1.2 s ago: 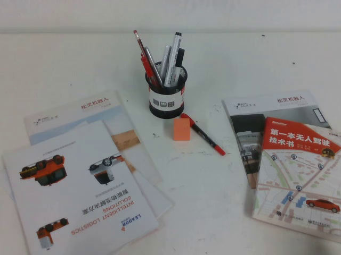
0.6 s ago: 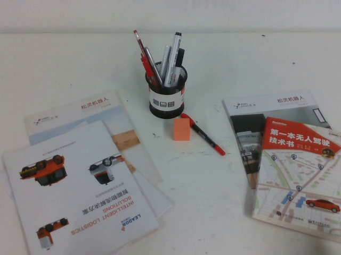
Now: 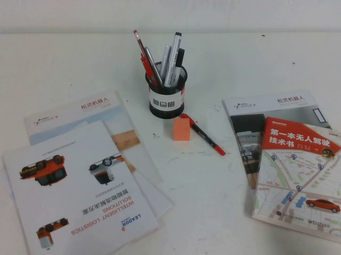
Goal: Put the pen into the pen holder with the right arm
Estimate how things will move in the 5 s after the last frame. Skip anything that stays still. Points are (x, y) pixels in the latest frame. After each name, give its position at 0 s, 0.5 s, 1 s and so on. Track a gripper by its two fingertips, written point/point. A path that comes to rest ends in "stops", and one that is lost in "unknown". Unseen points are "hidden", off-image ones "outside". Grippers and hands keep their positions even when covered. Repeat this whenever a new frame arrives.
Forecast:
red and black pen: (203, 134) (203, 134) (203, 134) (203, 134) (203, 134) (203, 134) (216, 100) (229, 66) (218, 56) (192, 61) (167, 67)
black robot gripper: outside outside outside outside outside (196, 140)/(209, 147) (211, 112)/(222, 114) (226, 84)/(236, 81) (216, 69)/(225, 64) (188, 61)/(198, 59) (160, 54)/(171, 54)

